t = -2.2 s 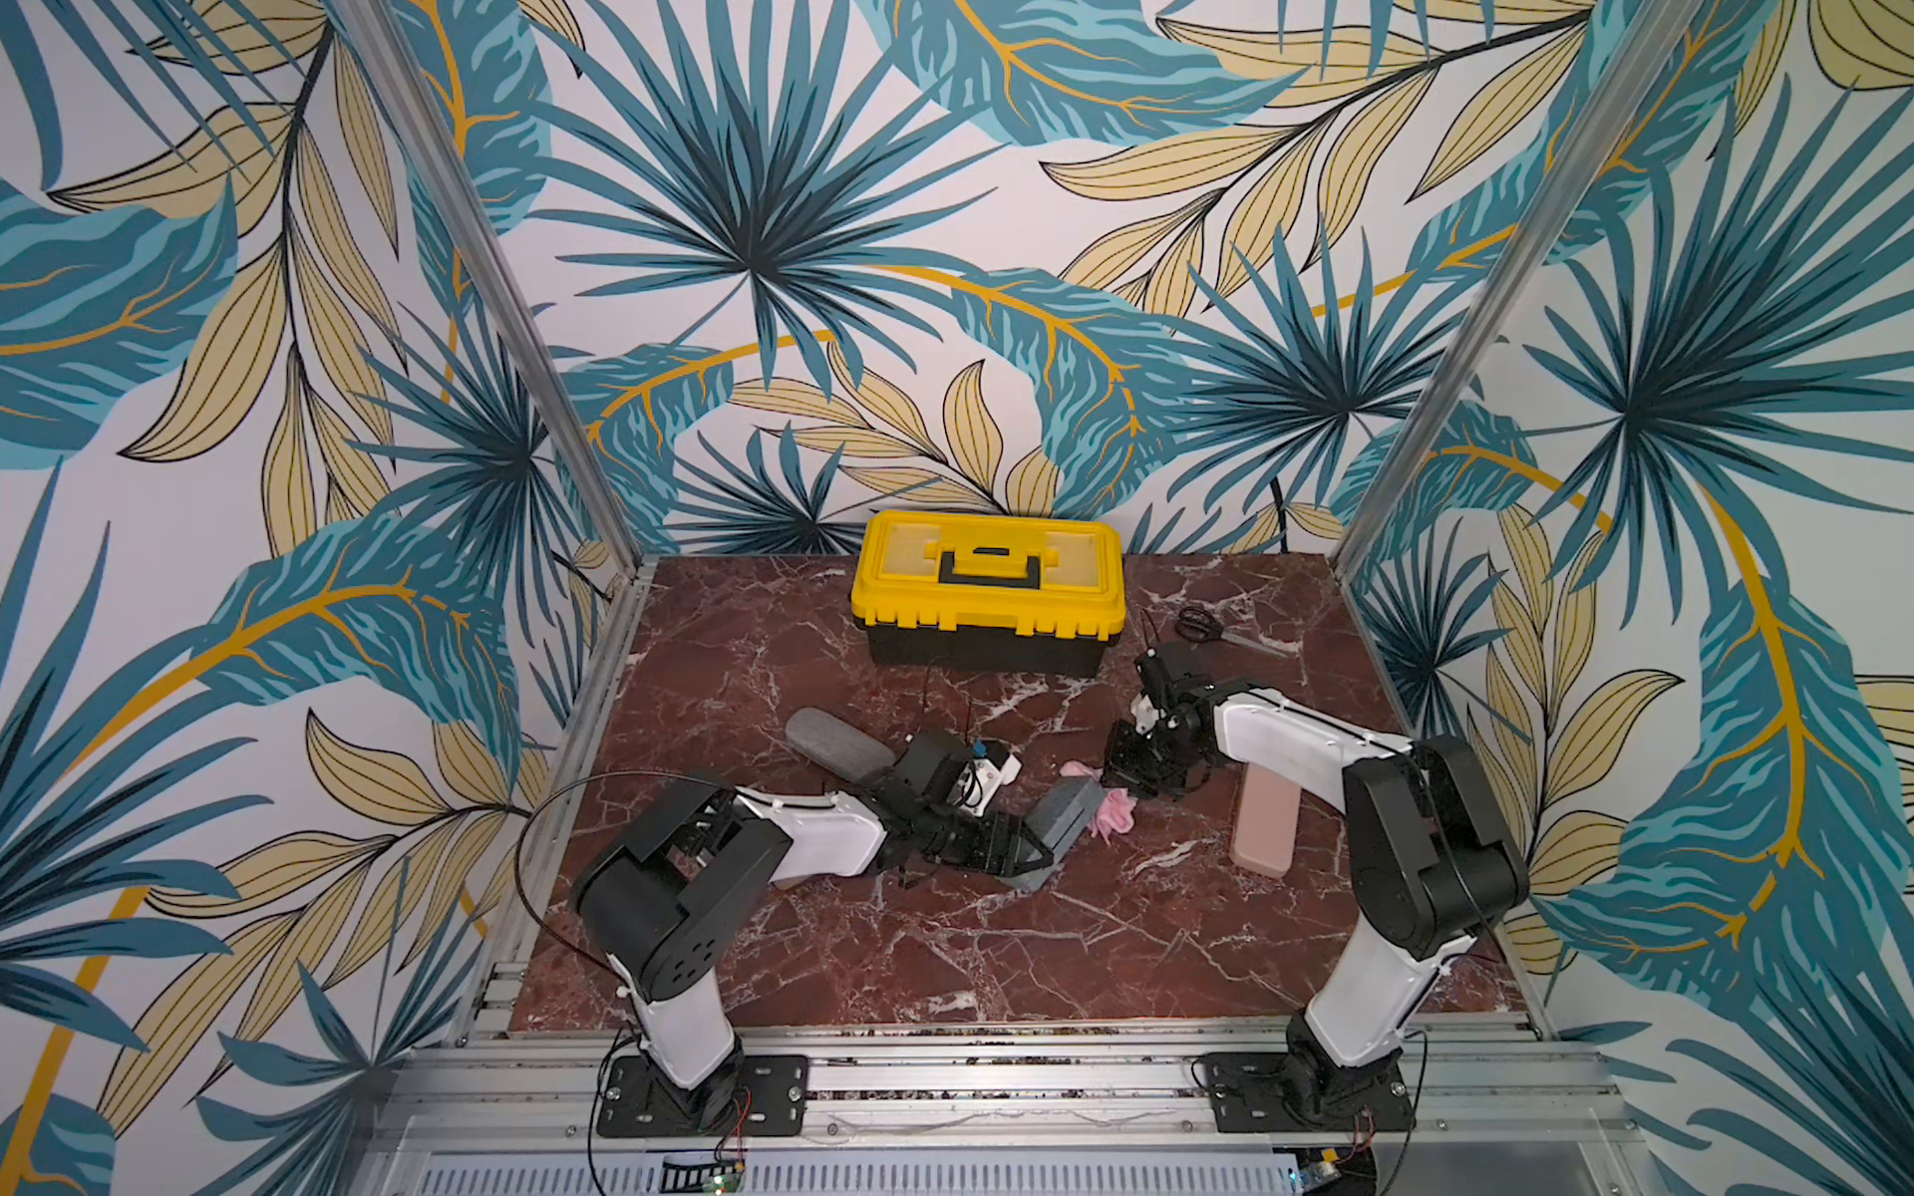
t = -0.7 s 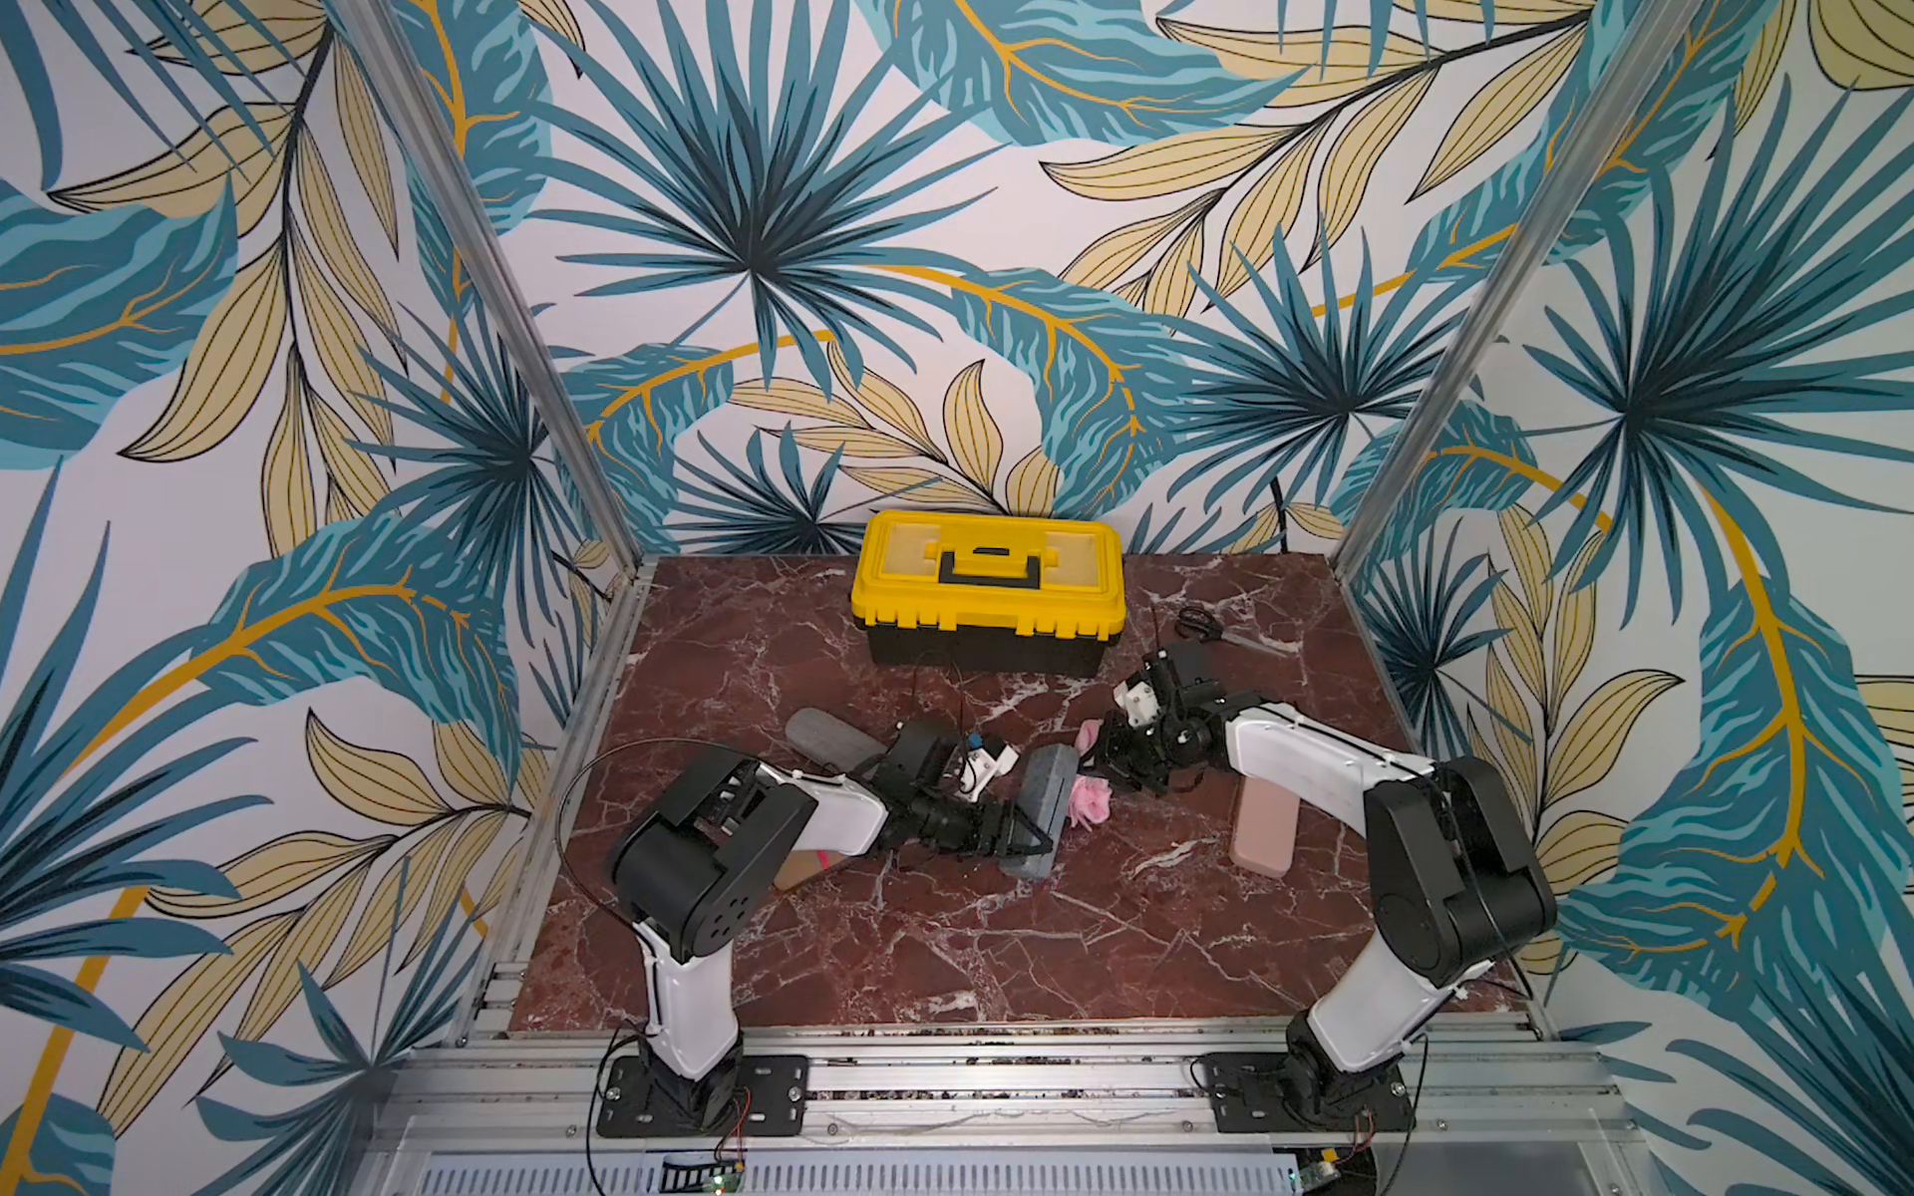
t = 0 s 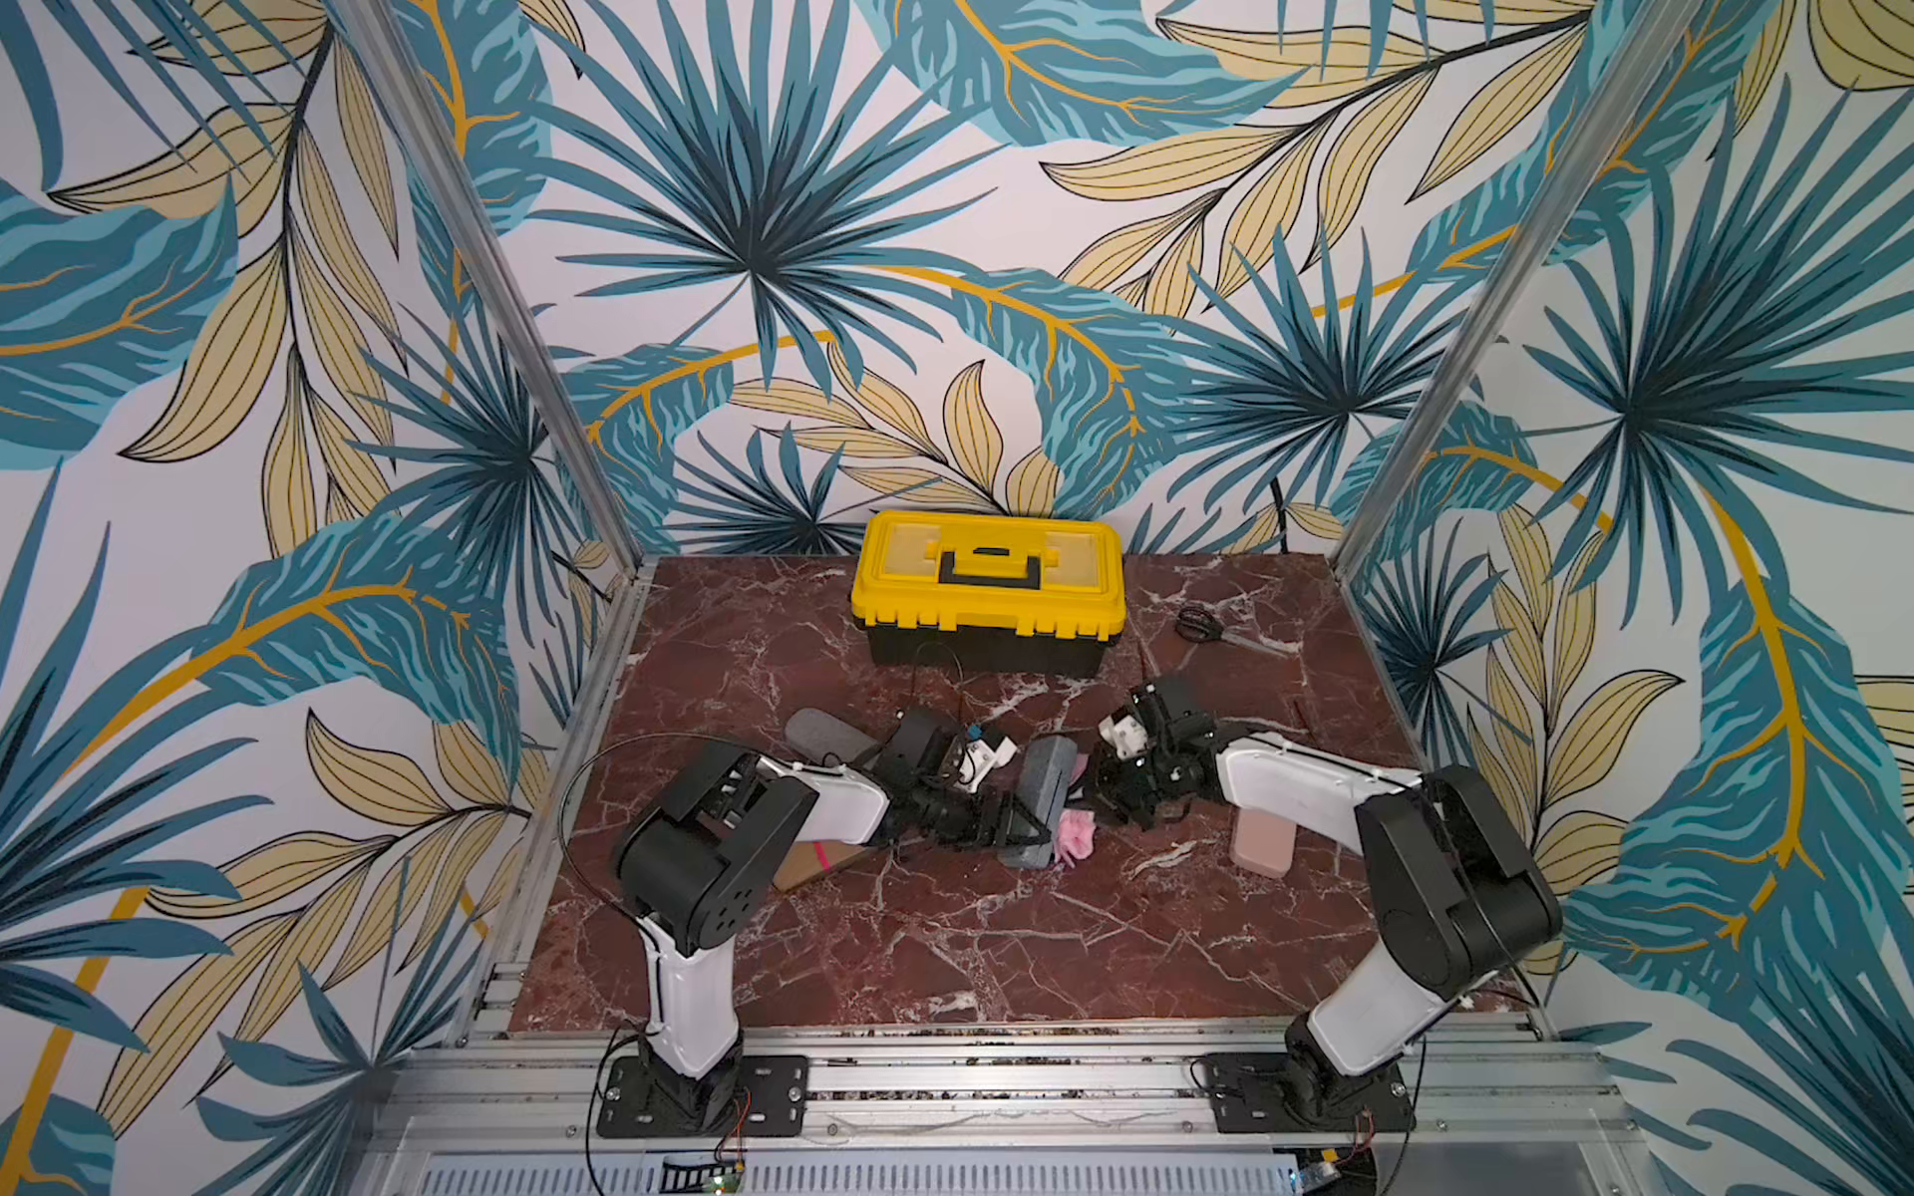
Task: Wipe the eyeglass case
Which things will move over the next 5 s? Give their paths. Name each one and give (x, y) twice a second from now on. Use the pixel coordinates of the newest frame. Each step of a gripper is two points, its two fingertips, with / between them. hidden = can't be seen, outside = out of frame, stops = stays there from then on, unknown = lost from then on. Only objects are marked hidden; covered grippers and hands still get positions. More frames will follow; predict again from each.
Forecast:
pink cloth: (1074, 828) (1086, 825) (1108, 734) (1130, 643) (1192, 665) (1229, 682) (1223, 696) (1184, 753) (1160, 830) (1128, 834) (1087, 829)
blue-grey rectangular eyeglass case: (1041, 801) (1041, 801) (1044, 809) (1047, 816) (1127, 807) (1187, 800) (1205, 798) (1205, 798) (1222, 798) stops
robot's left gripper: (1019, 844)/(1048, 840) (1024, 846)/(1054, 844) (1021, 843)/(1051, 840) (1027, 859)/(1060, 857) (1127, 841)/(1177, 845) (1167, 830)/(1218, 832) (1164, 824)/(1238, 826) (966, 800)/(1047, 813) (782, 823)/(861, 811) (767, 815)/(842, 795) (794, 849)/(862, 819)
robot's right gripper: (1059, 801)/(1064, 806) (1071, 802)/(1077, 806) (1056, 768)/(1061, 773) (1136, 636)/(1140, 641) (1239, 667)/(1244, 674) (1238, 672)/(1243, 678) (1237, 678)/(1242, 684) (1163, 738)/(1169, 742) (1159, 824)/(1167, 826) (1159, 826)/(1167, 828) (1103, 812)/(1111, 815)

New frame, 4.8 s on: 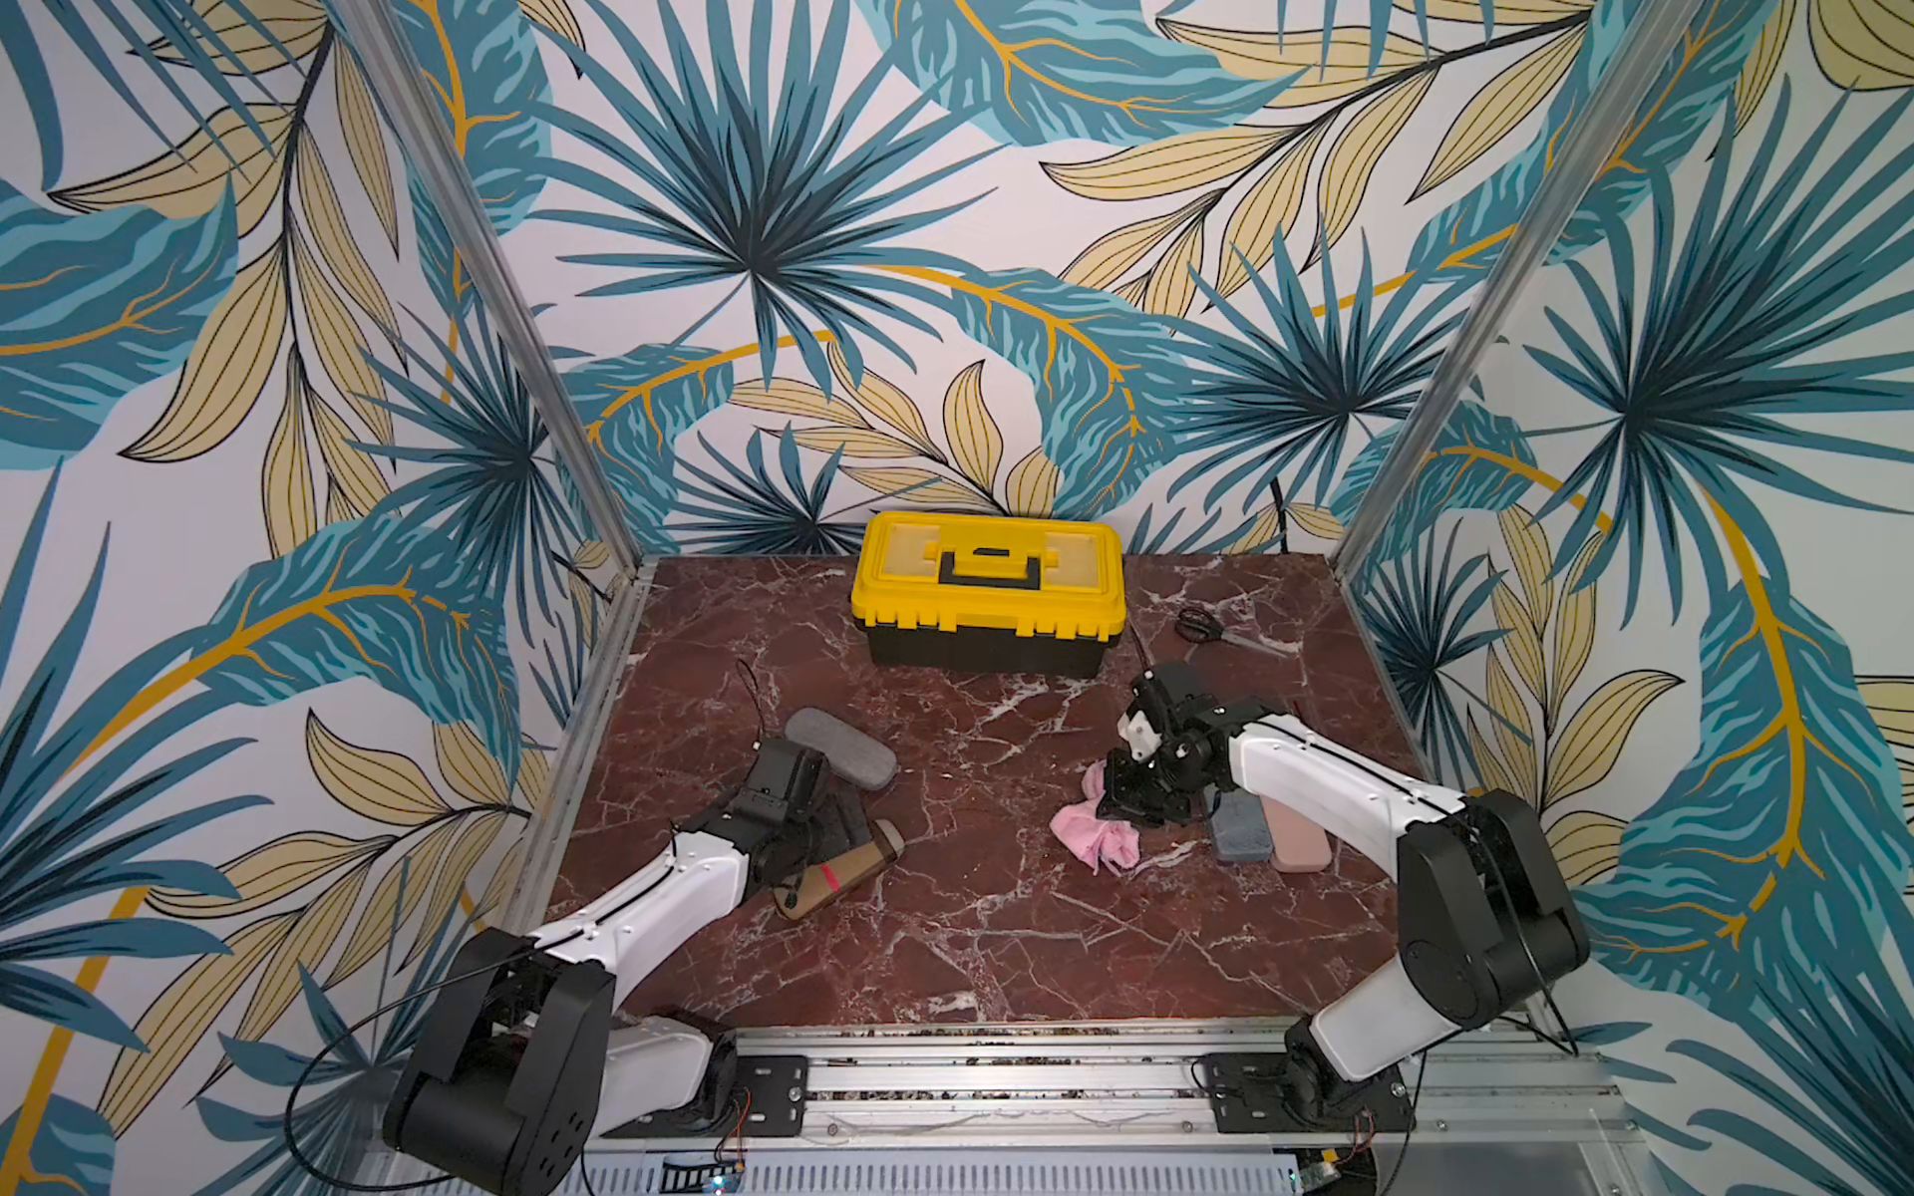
pink cloth: (1095, 828) (1077, 831) (996, 876) (1018, 859) (1063, 854) (1116, 852) (1103, 837) (1066, 832) (1056, 819) (1080, 823) (1032, 836)
brown case with red stripe: (840, 867) (852, 879) (861, 879) (888, 868) (947, 849) (1014, 830) (1011, 831) (1005, 836) (999, 840) (1007, 837) (1001, 861)
robot's left gripper: (779, 838)/(851, 814) (827, 856)/(893, 824) (824, 884)/(895, 853) (837, 878)/(894, 868) (943, 825)/(988, 832) (970, 821)/(1031, 856) (976, 815)/(1032, 861) (973, 830)/(1016, 870) (977, 835)/(1009, 867) (978, 839)/(1010, 872) (977, 850)/(1007, 886)
robot's right gripper: (1115, 817)/(1123, 819) (1079, 821)/(1087, 823) (998, 866)/(1006, 867) (1000, 863)/(1008, 864) (1072, 835)/(1080, 837) (1127, 843)/(1136, 845) (1115, 813)/(1124, 814) (1047, 827)/(1055, 828) (1057, 797)/(1066, 798) (1093, 782)/(1102, 782) (1053, 803)/(1061, 803)

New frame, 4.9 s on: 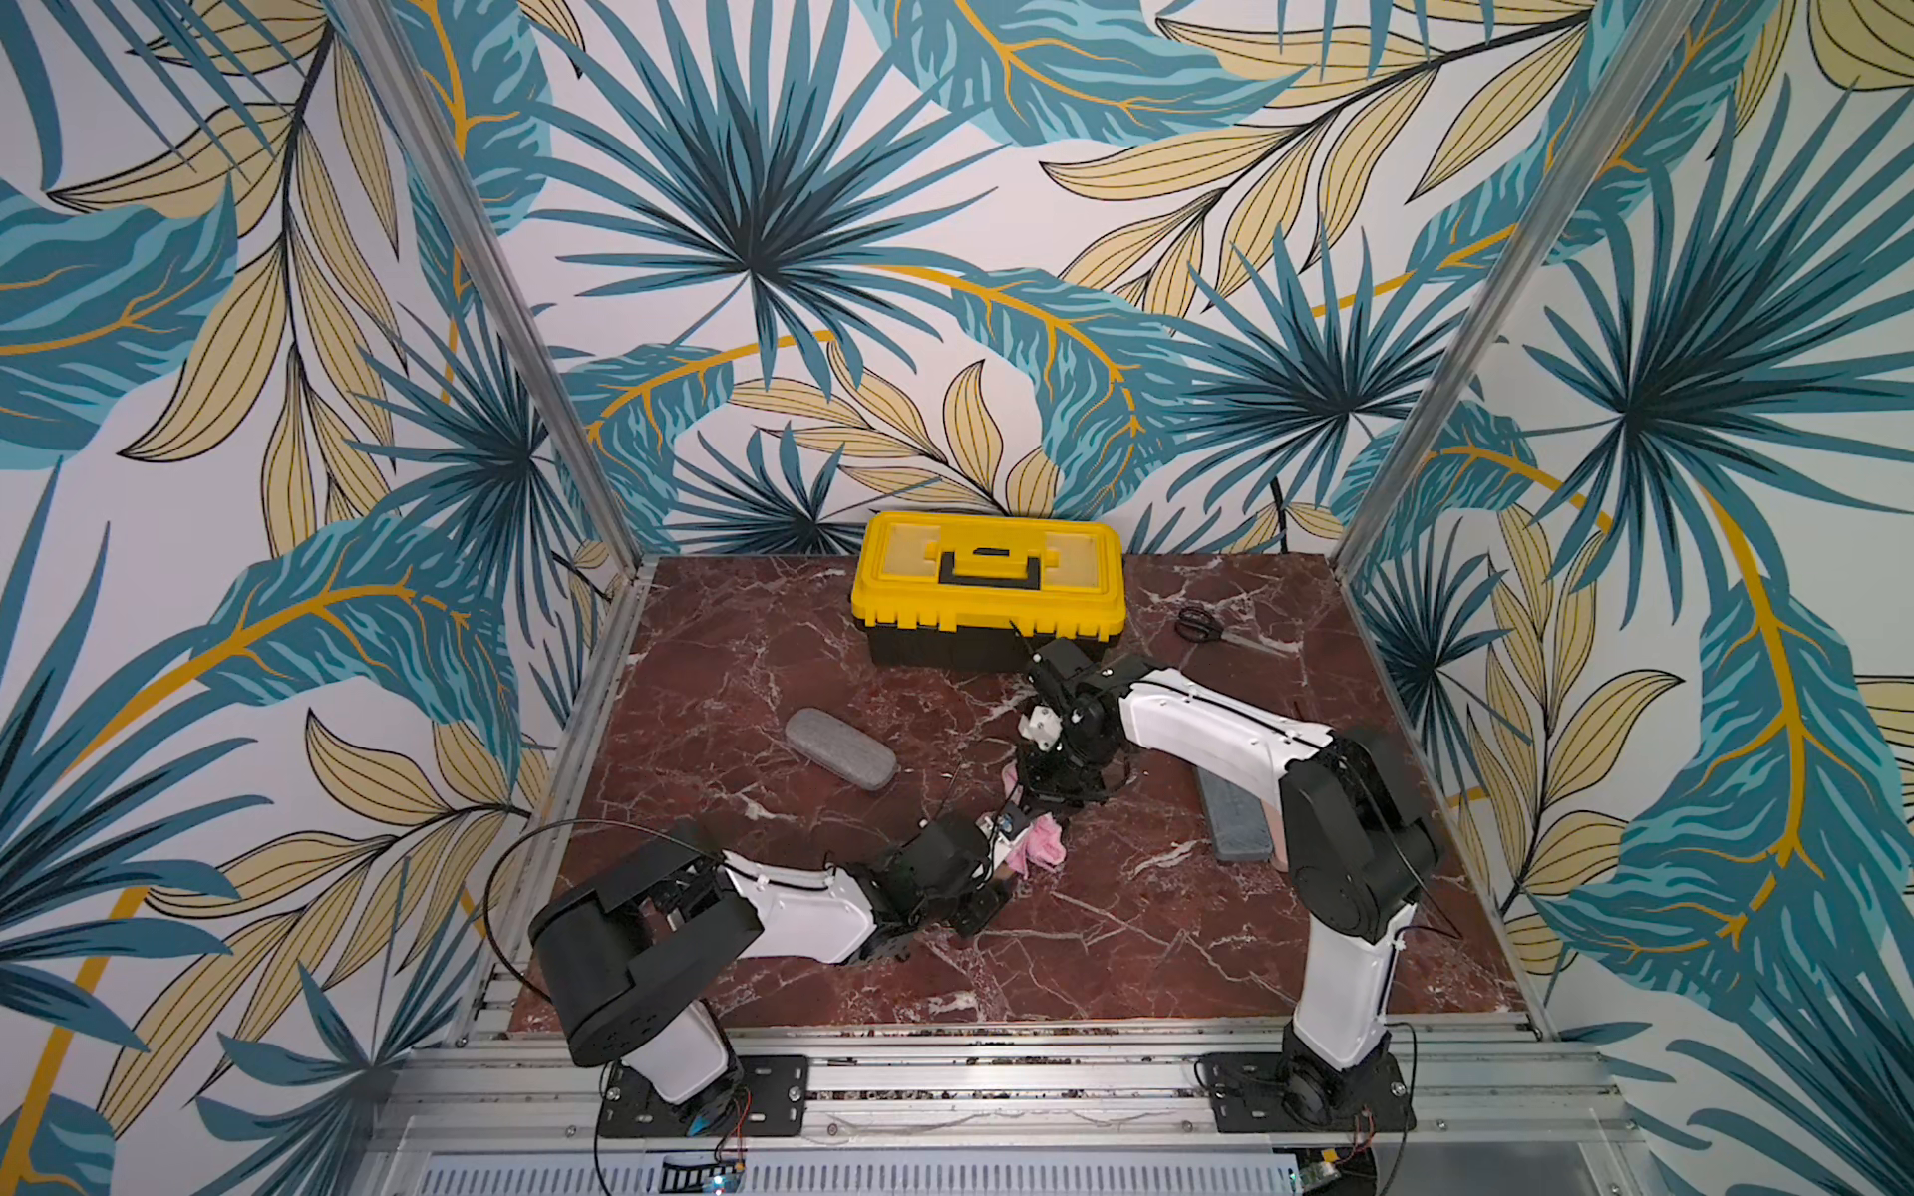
pink cloth: (1032, 837) (1032, 832) (1014, 811) (1060, 807) (1082, 811) (1092, 836) (1053, 856) (1052, 868) (1077, 807) (1095, 819) (1032, 783)
brown case with red stripe: (1002, 861) (999, 861) (1030, 856) (1045, 868) (1034, 856) (1026, 842) (1013, 830) (1011, 831) (1017, 819) (1023, 843) (1008, 858)
robot's left gripper: (978, 850)/(1009, 886) (971, 845)/(1002, 882) (989, 860)/(1016, 901) (1003, 872)/(1031, 913) (986, 860)/(1019, 895) (986, 860)/(1021, 891) (982, 846)/(1018, 875) (983, 846)/(1019, 874) (981, 844)/(1018, 871) (984, 867)/(1020, 895) (992, 876)/(1045, 914)
robot's right gripper: (1023, 817)/(1031, 818) (1026, 808)/(1034, 807) (1027, 773)/(1035, 772) (1046, 815)/(1054, 815) (1085, 812)/(1093, 812) (1080, 810)/(1088, 813) (1033, 852)/(1041, 855) (1053, 827)/(1060, 829) (1064, 788)/(1072, 791) (1094, 803)/(1102, 805) (1027, 768)/(1035, 769)

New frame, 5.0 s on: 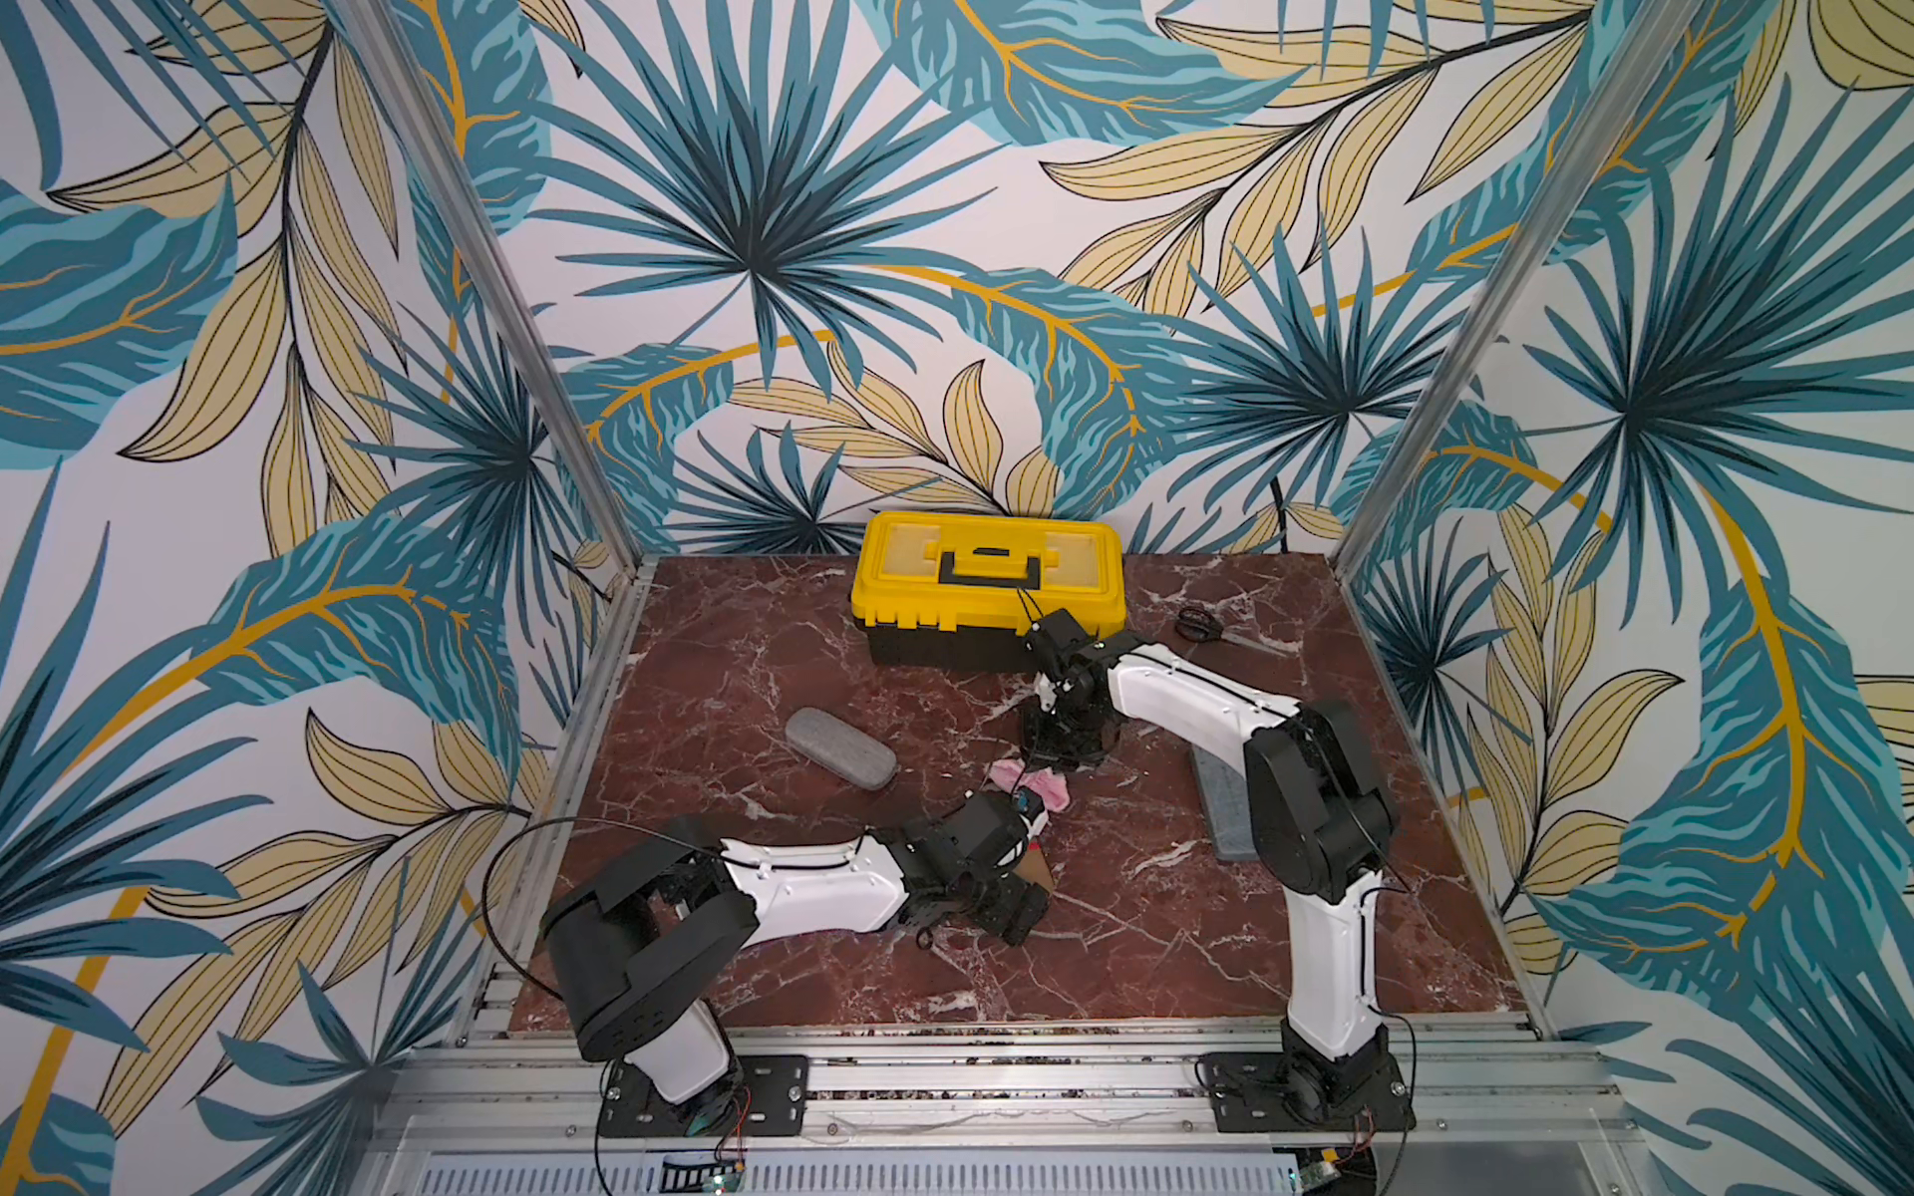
pink cloth: (1032, 783) (1017, 788) (1093, 838) (1116, 867) (1106, 851) (1096, 835) (1089, 830) (1084, 834) (1086, 822) (1075, 826) (1044, 826)
robot's left gripper: (992, 876)/(1045, 914) (973, 859)/(1032, 903) (943, 782)/(1008, 824) (970, 795)/(1028, 828) (953, 825)/(1012, 858) (944, 842)/(1002, 890) (972, 843)/(1011, 880) (970, 851)/(1015, 896) stops
robot's right gripper: (1027, 768)/(1035, 769) (1004, 758)/(1011, 759) (1103, 788)/(1111, 789) (1111, 845)/(1119, 847) (1089, 815)/(1096, 817) (1088, 814)/(1096, 816) (1078, 813)/(1086, 814) (1052, 822)/(1061, 823) (1093, 793)/(1101, 793) (1044, 825)/(1052, 825) (1029, 809)/(1037, 808)

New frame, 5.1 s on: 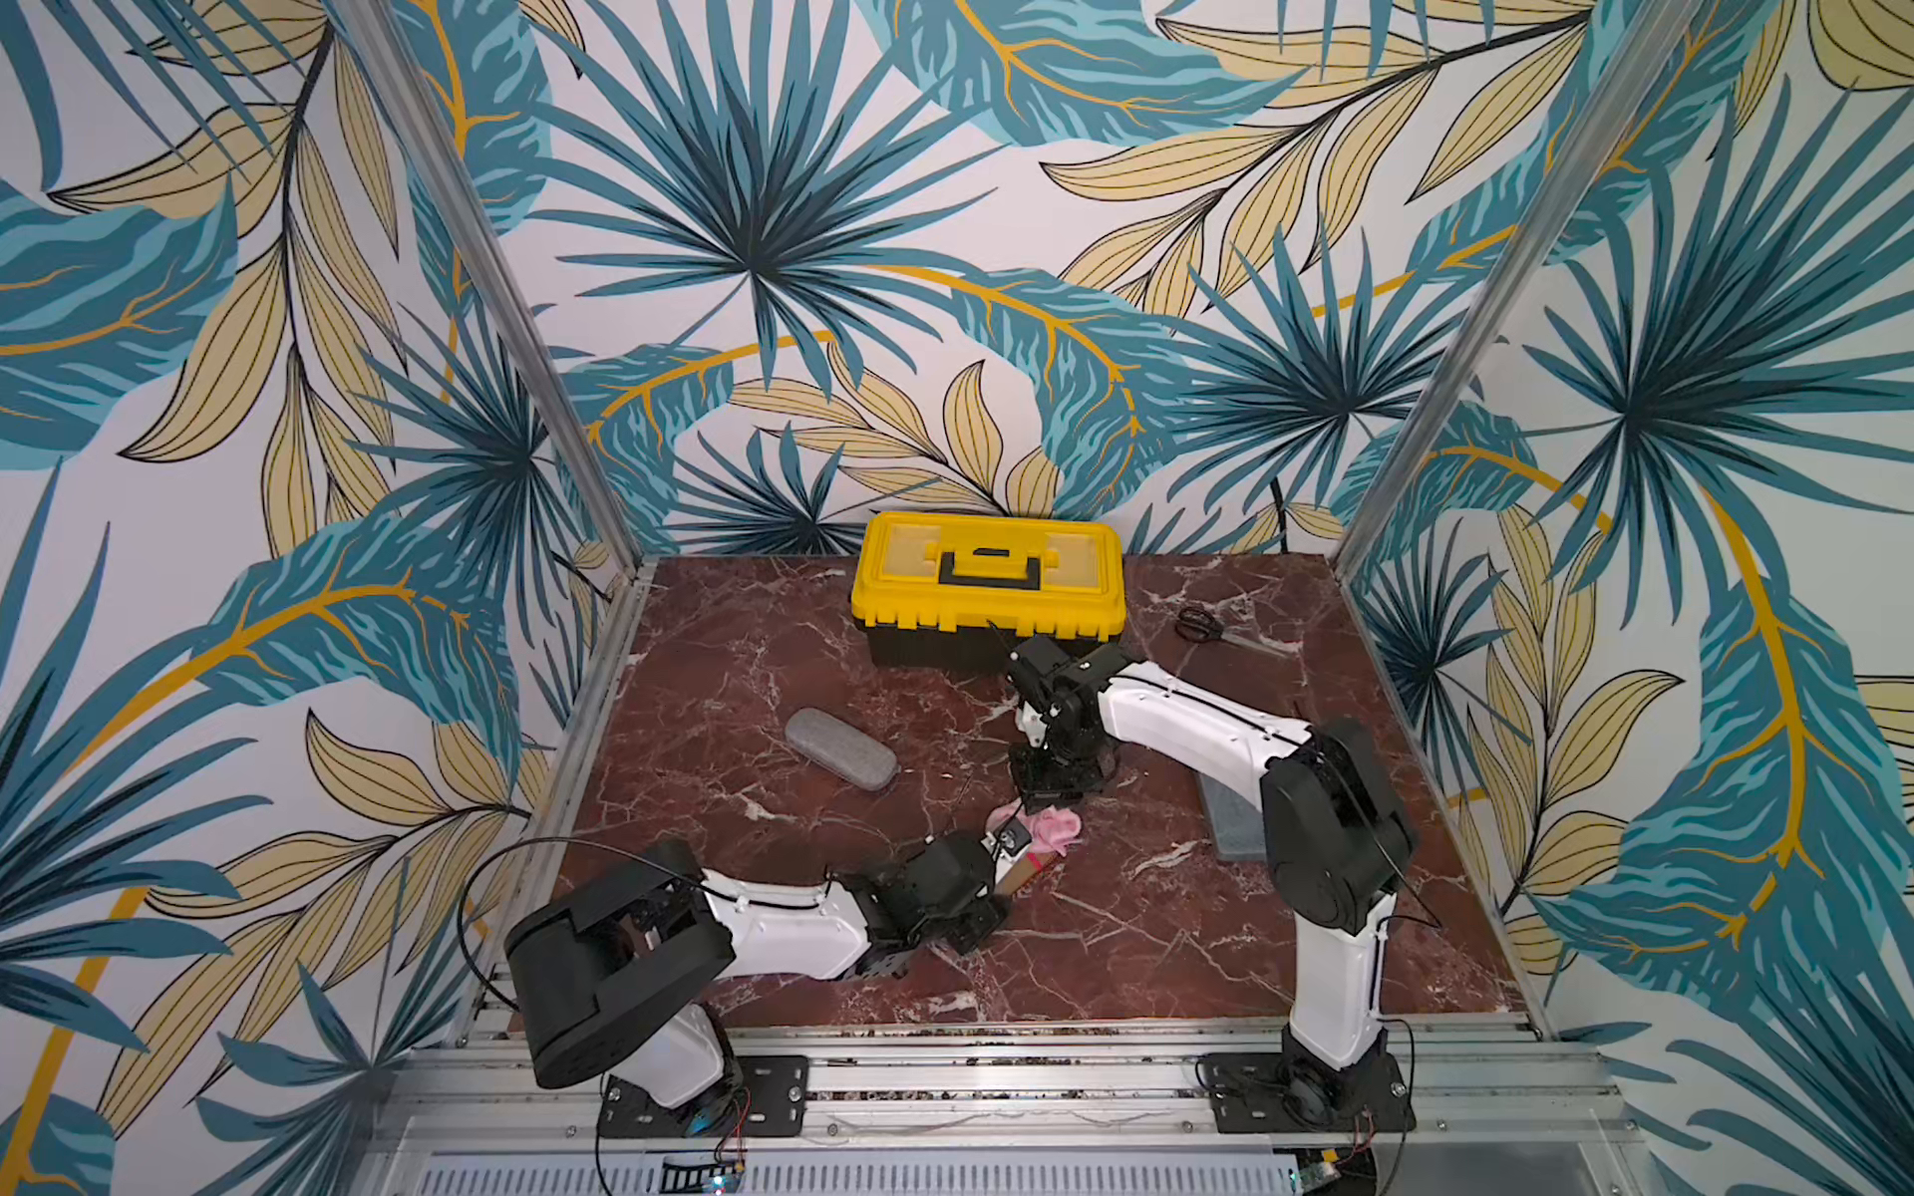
pink cloth: (1038, 825) (1017, 798) (1001, 805) (1071, 842) (1029, 894) (1062, 797) (1084, 807) (1054, 842) (1044, 856) (1050, 835) (1034, 842)
brown case with red stripe: (1014, 870) (1021, 862) (1023, 863) (1009, 846) (1002, 846) (1019, 851) (1016, 841) (1014, 830) (1014, 818) stops
robot's left gripper: (975, 862)/(1005, 899) (975, 863)/(1005, 901) (977, 872)/(1008, 910) (970, 856)/(1004, 888) (965, 849)/(1002, 877) (989, 873)/(1024, 901) (984, 870)/(1016, 880) (989, 865)/(1017, 867) (989, 847)/(1017, 847) stops
robot's right gripper: (1029, 810)/(1037, 809) (988, 809)/(995, 807) (1013, 818)/(1020, 818) (1061, 825)/(1069, 826) (1008, 874)/(1016, 876) (1060, 776)/(1067, 779) (1102, 796)/(1110, 798) (1061, 807)/(1068, 810) (1017, 855)/(1024, 859) (1051, 797)/(1058, 800) (1014, 854)/(1022, 857)

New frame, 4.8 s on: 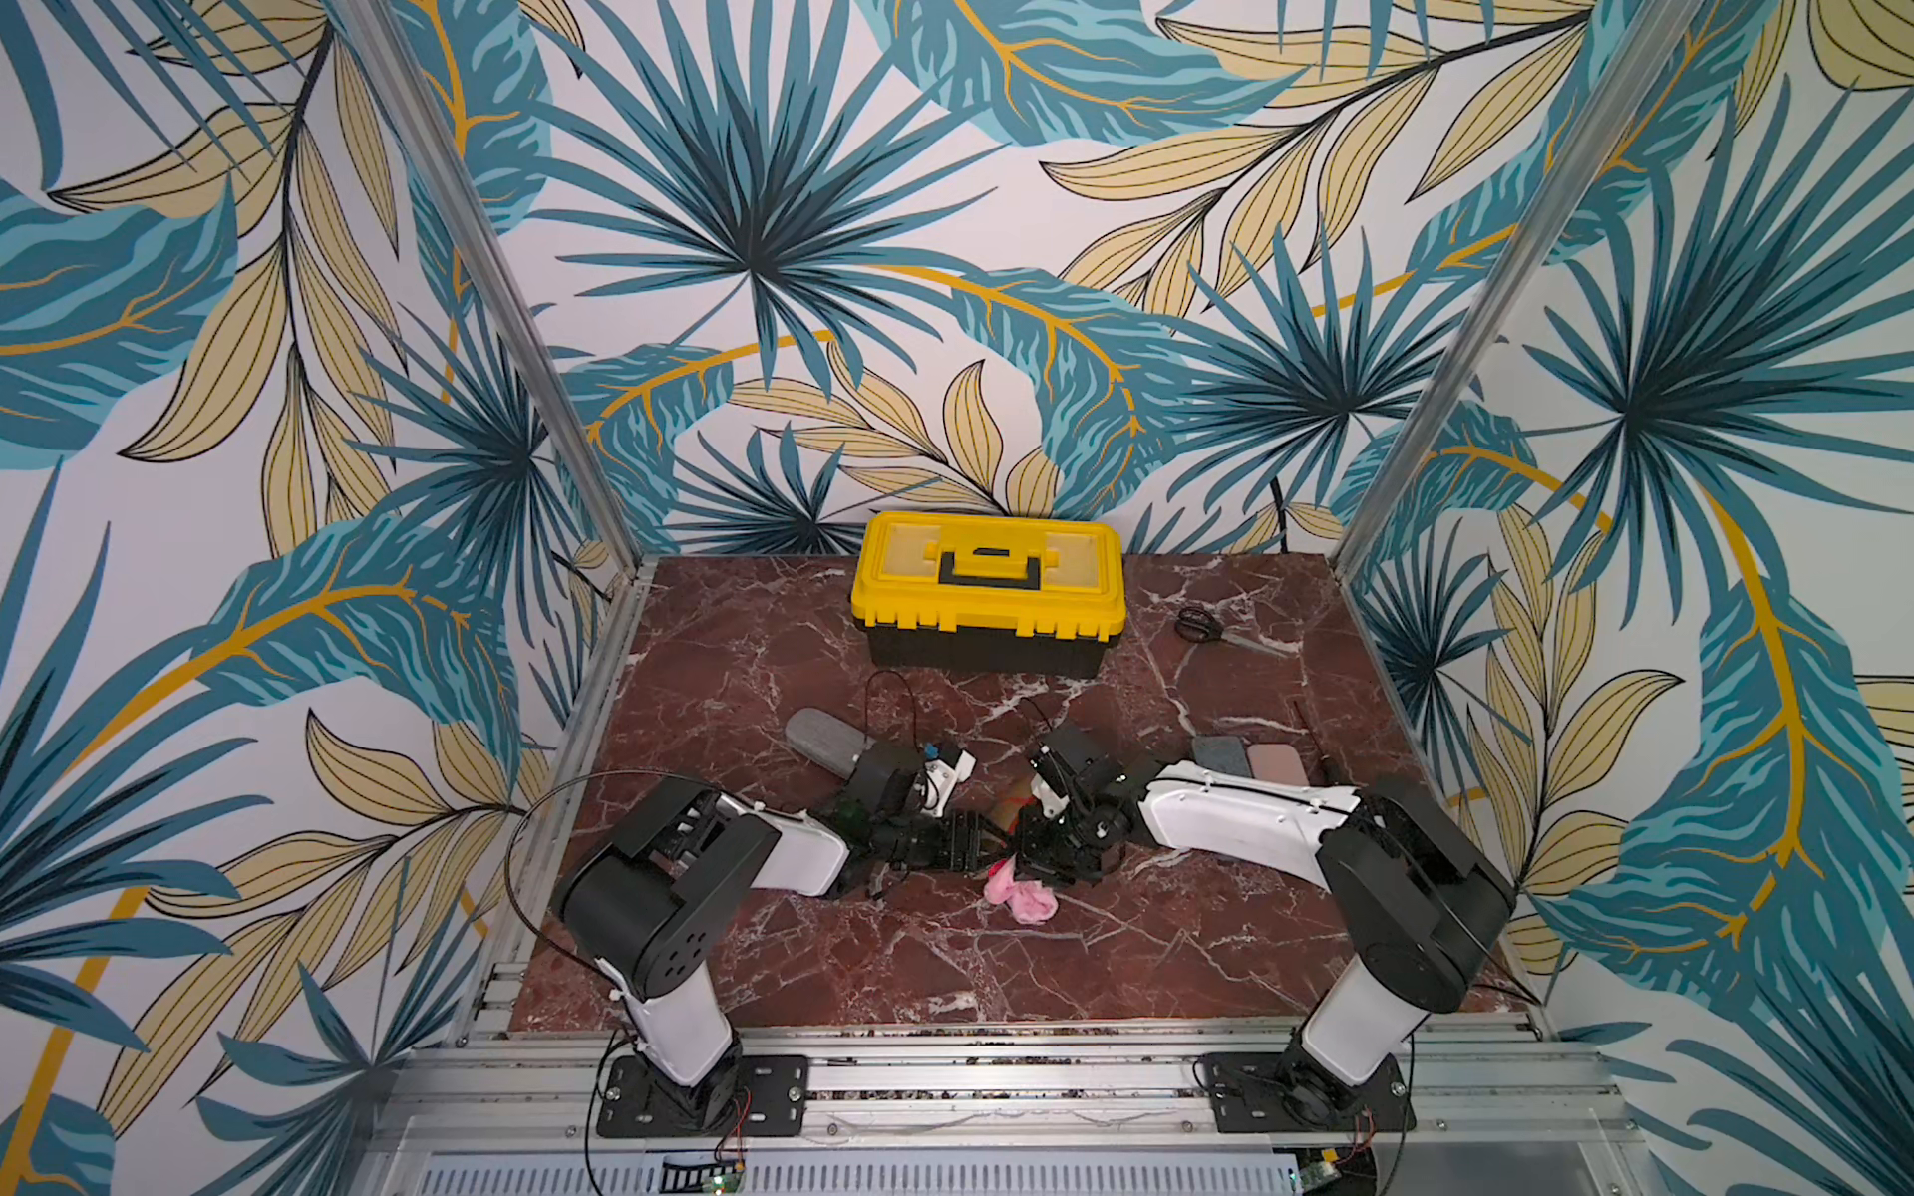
pink cloth: (1020, 891) (1056, 768) (1169, 718) (1208, 733) (1208, 739) (1177, 745) (1139, 756) (1086, 777) (1083, 783) (1079, 791) (1075, 800)
brown case with red stripe: (1014, 816) (1011, 810) (1053, 828) hidden hidden hidden (1154, 816) stops
robot's left gripper: (989, 852)/(1016, 850) (992, 846)/(1020, 844) (1028, 859)/(1066, 862) (1103, 842)/(1148, 845) (1124, 839)/(1180, 840) (1089, 833)/(1156, 836) (882, 759)/(959, 751) (826, 762)/(897, 744) (820, 771)/(889, 754) (827, 763)/(875, 754) (887, 815)/(937, 822)
robot's right gripper: (1008, 876)/(1016, 878) (1055, 753)/(1062, 756) (1175, 699)/(1183, 703) (1217, 713)/(1225, 717) (1215, 719)/(1223, 723) (1199, 726)/(1207, 730) (1133, 745)/(1141, 747) (1087, 765)/(1095, 767) (1083, 770)/(1091, 772) (1077, 779)/(1085, 781) (1078, 787)/(1086, 789)

